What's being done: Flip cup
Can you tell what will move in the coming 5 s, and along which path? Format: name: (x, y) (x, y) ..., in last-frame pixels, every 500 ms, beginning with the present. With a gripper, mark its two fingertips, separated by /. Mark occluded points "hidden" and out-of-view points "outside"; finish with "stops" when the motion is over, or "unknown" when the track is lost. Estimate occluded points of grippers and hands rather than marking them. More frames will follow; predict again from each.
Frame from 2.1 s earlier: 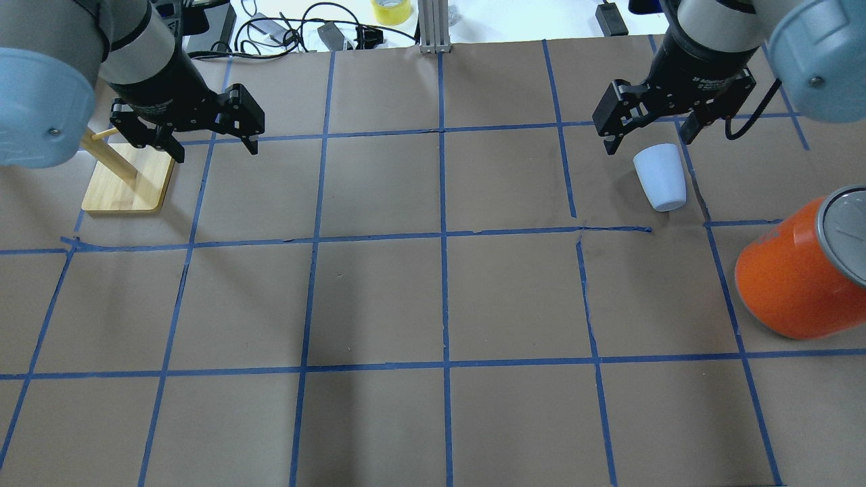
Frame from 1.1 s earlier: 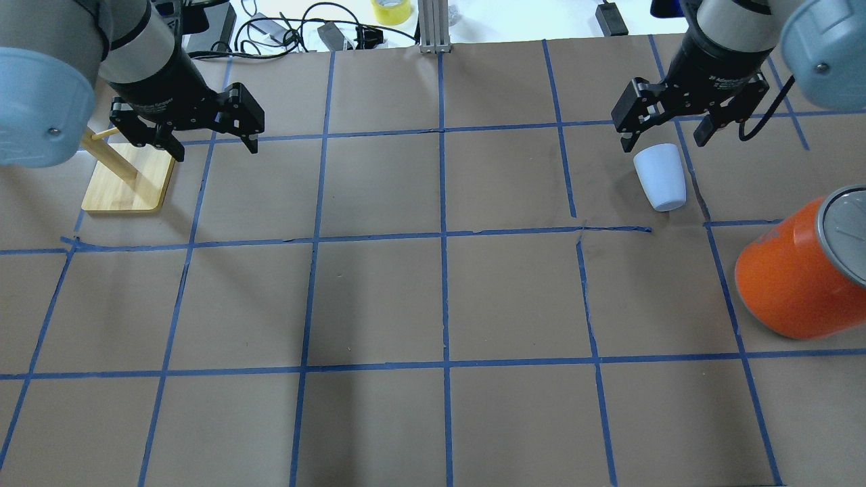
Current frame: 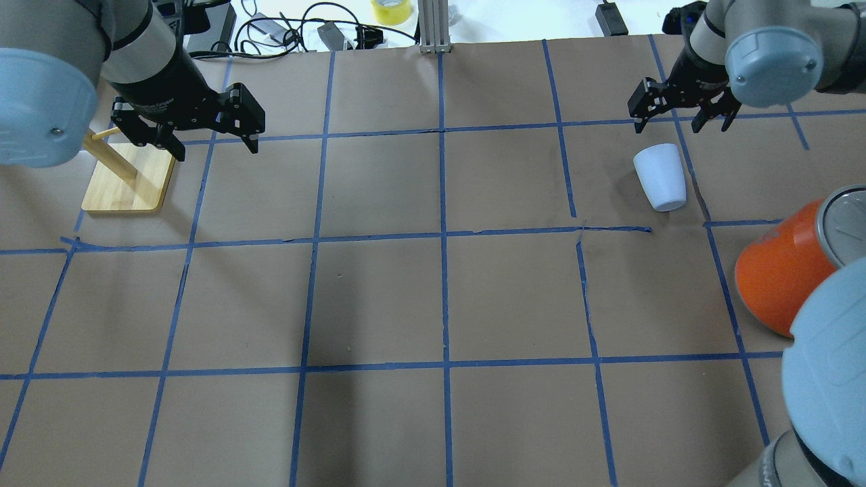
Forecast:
light blue cup: (660, 177) (660, 177) (660, 177) (660, 177) (663, 180) (619, 160) (534, 165) (436, 203) (413, 214) stops
robot's left gripper: (187, 156)/(254, 148) (187, 156)/(254, 148) (187, 156)/(254, 148) (187, 156)/(254, 148) (187, 156)/(254, 148) (187, 155)/(253, 148) (181, 151)/(248, 143) (171, 151)/(237, 142) (169, 153)/(236, 143) (172, 158)/(238, 148) (172, 161)/(238, 150)
robot's right gripper: (640, 128)/(693, 128) (650, 157)/(699, 153) (645, 167)/(692, 164) (639, 169)/(685, 166) (638, 171)/(677, 169) (618, 146)/(658, 139) (493, 162)/(528, 143) (408, 211)/(430, 180) (399, 228)/(409, 192) (399, 235)/(406, 198) (398, 231)/(407, 187)

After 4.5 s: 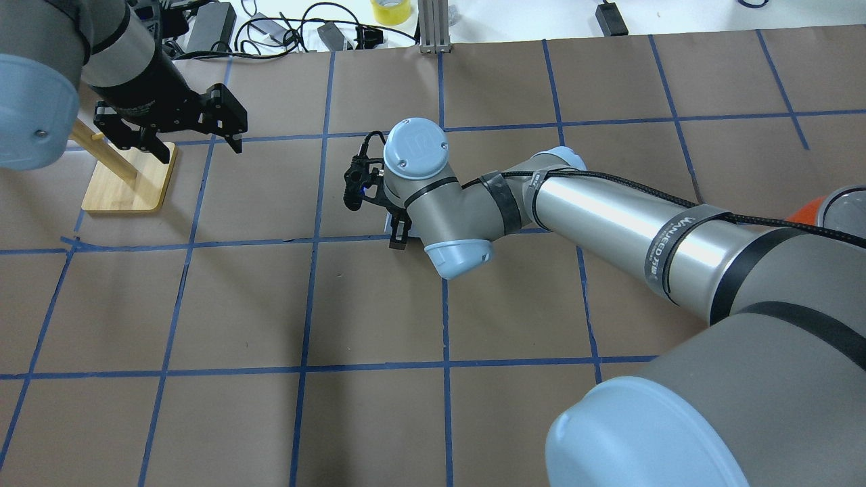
light blue cup: (410, 215) (410, 215) (410, 215) (410, 215) (410, 215) (410, 215) (410, 215) (411, 214) (404, 206) (383, 185) (355, 149)
robot's left gripper: (172, 158)/(238, 148) (172, 161)/(238, 150) (171, 167)/(238, 156) (209, 160)/(268, 147) (301, 160)/(347, 141) (350, 178)/(392, 159) (376, 194)/(415, 175) (395, 201)/(422, 186) (408, 192)/(416, 187) (391, 164)/(396, 161) (371, 128)/(374, 126)
robot's right gripper: (399, 235)/(406, 198) (398, 231)/(407, 187) (425, 193)/(443, 147) (512, 167)/(544, 122) (572, 155)/(619, 116) (590, 165)/(649, 136) (595, 171)/(667, 159) (609, 164)/(684, 160) (618, 167)/(693, 164) stops

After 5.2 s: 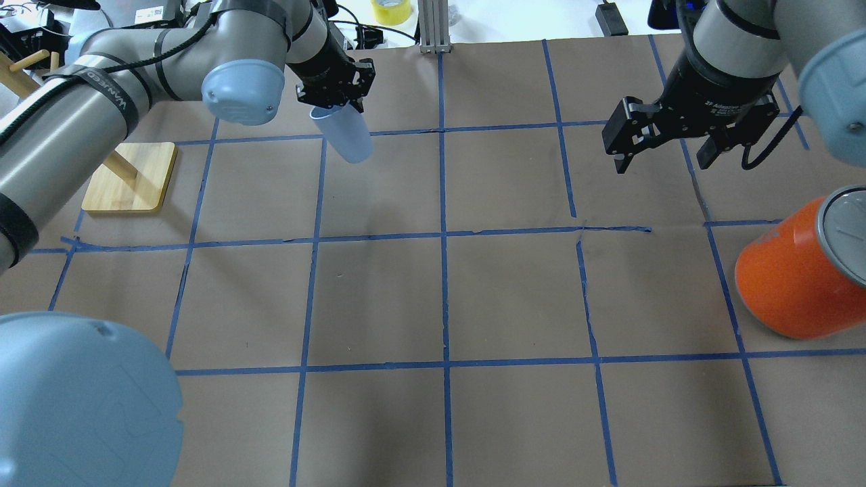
light blue cup: (342, 131) (292, 103) (275, 117) (261, 135) (258, 146) (260, 154) stops
robot's left gripper: (355, 110)/(358, 108) (307, 84)/(311, 84) (277, 108)/(281, 109) (271, 125)/(275, 126) (273, 132)/(276, 132) (274, 138)/(279, 139) (264, 138)/(283, 140) (231, 130)/(280, 134) (184, 134)/(245, 136) (171, 152)/(238, 150) (177, 156)/(244, 152)
robot's right gripper: (621, 166)/(697, 163) (621, 167)/(696, 163) (621, 165)/(696, 161) (627, 164)/(701, 161) (636, 157)/(710, 157) (630, 146)/(705, 145) (625, 135)/(699, 130) stops

